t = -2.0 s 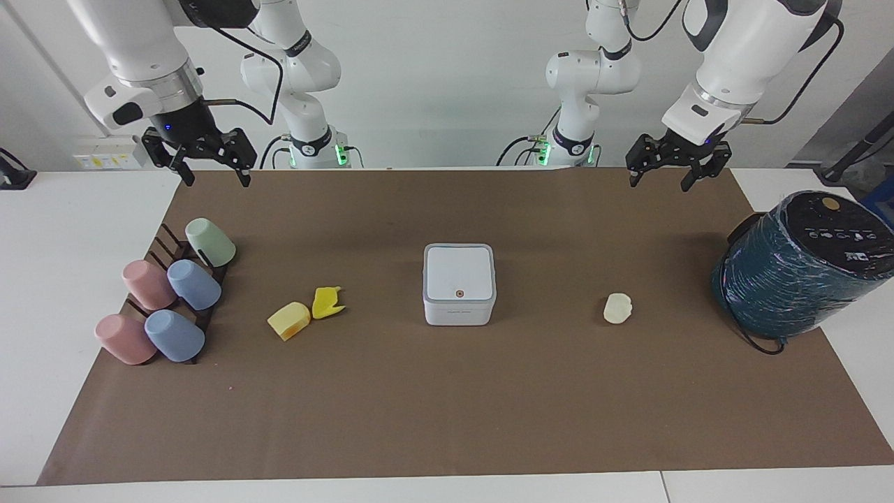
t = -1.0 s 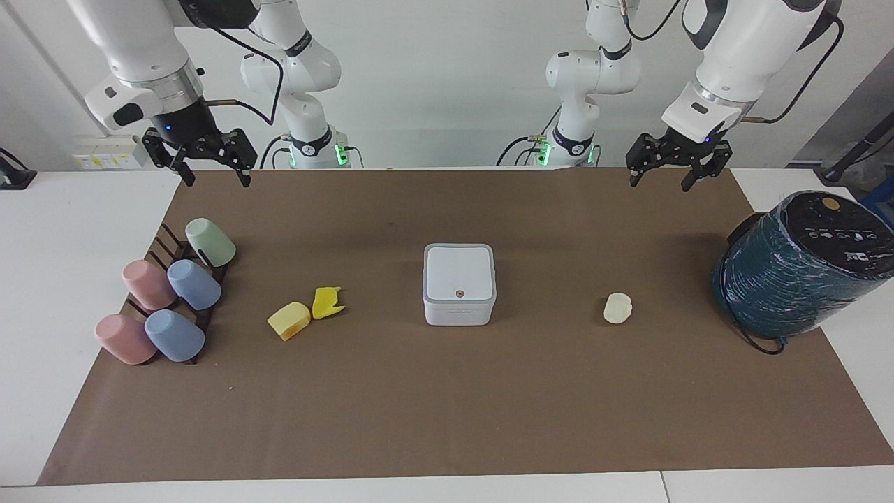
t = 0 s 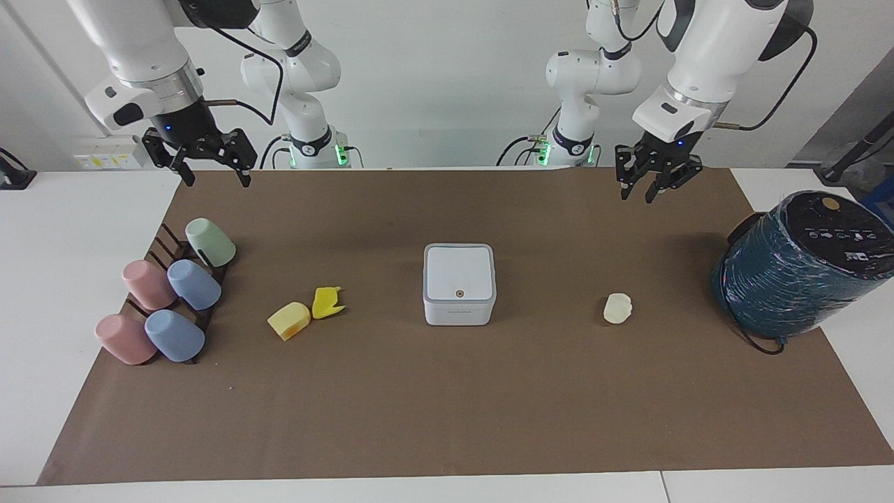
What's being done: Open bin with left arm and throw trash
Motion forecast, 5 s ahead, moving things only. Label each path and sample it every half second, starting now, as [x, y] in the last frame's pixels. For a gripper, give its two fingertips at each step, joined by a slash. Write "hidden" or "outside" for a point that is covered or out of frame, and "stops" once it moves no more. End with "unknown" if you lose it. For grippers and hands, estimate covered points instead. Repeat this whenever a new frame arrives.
white bin lid: [458, 271] [458, 271] [458, 271] [458, 271] [459, 268] [460, 245] stops
pale yellow and orange sponge chunk: [289, 320] [289, 320] [289, 320] [289, 320] [289, 320] [289, 320] [289, 320] [289, 320] [288, 321] [290, 323] [340, 284]
robot's left gripper: [608, 208]/[611, 209] [549, 233]/[550, 233] [488, 273]/[489, 273] [458, 284]/[459, 284] [453, 279]/[454, 279] [503, 227]/[503, 227] [532, 244]/[534, 245] [550, 271]/[584, 279] [578, 296]/[617, 306] [595, 306]/[633, 320] [604, 312]/[615, 316]
robot's right gripper: [193, 182]/[245, 183] [193, 183]/[245, 184] [195, 185]/[247, 186] [196, 186]/[247, 187] [197, 195]/[248, 196] [209, 223]/[259, 223] [242, 284]/[287, 287] [260, 316]/[300, 321] [271, 319]/[300, 325] [287, 314]/[293, 316] [358, 274]/[362, 275]

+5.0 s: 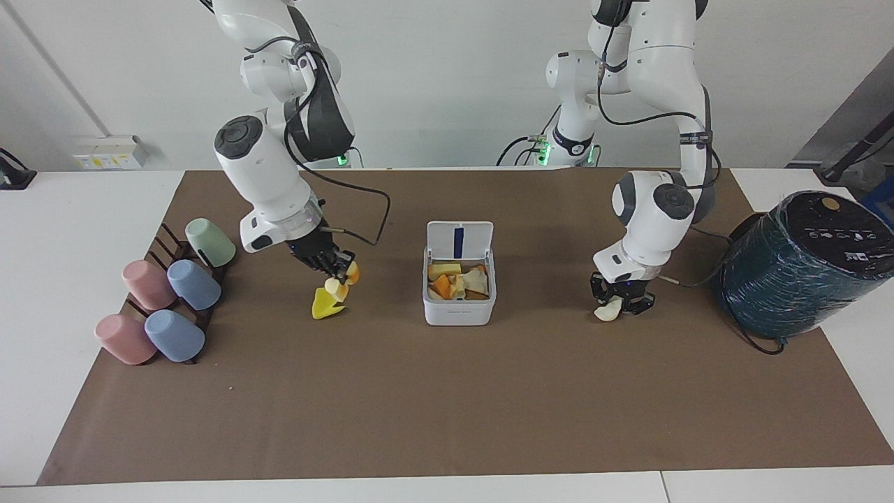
pale yellow and orange sponge chunk: [342, 282] [442, 267] [441, 271] [442, 276] stops
bright yellow scrap: [327, 302] [327, 302] [327, 302] [327, 302] [327, 302] [327, 302] [327, 303] [327, 303] [329, 303] [355, 292] [401, 270]
off-white scrap: [609, 307] [612, 310] [580, 302] [548, 295] [537, 291] [479, 275] [478, 285] stops
robot's left gripper: [604, 312]/[615, 316] [611, 316]/[617, 318] [580, 307]/[586, 311] [545, 299]/[550, 302] [529, 295]/[535, 299] [465, 271]/[472, 275] [453, 260]/[488, 280] [470, 262]/[508, 281] [545, 260]/[588, 273] [613, 224]/[662, 232] [662, 194]/[713, 198]
robot's right gripper: [362, 273]/[366, 274] [440, 266]/[443, 267] [437, 267]/[455, 276] [432, 260]/[461, 273] [392, 269]/[424, 281] [302, 290]/[341, 291] [296, 304]/[334, 297] [304, 306]/[336, 300] [325, 305]/[329, 304] [329, 286]/[330, 286] [399, 259]/[400, 259]

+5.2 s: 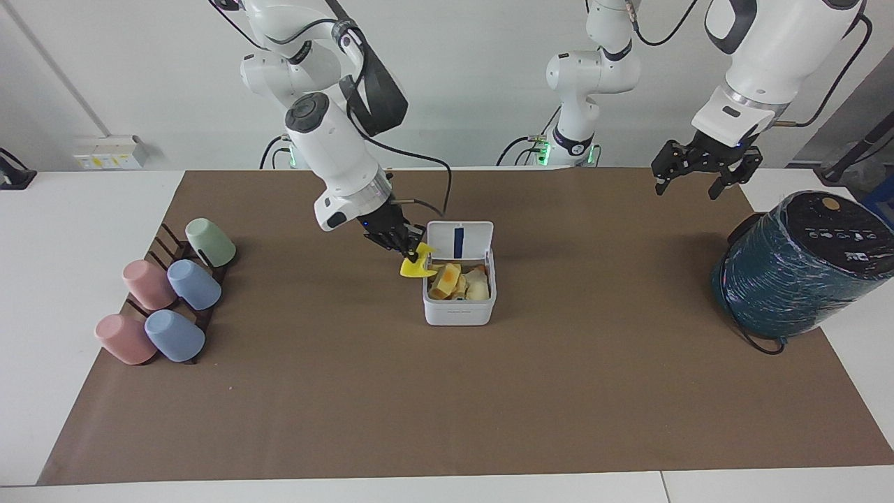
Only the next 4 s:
bright yellow scrap: [416, 263] [457, 274] [466, 266] stops
robot's right gripper: [419, 260]/[420, 260] [448, 265]/[456, 267] [433, 260]/[465, 265] [354, 270]/[395, 275] [247, 254]/[296, 257] [208, 205]/[259, 211] [178, 181]/[230, 186] [176, 183]/[228, 188] [183, 181]/[234, 184]

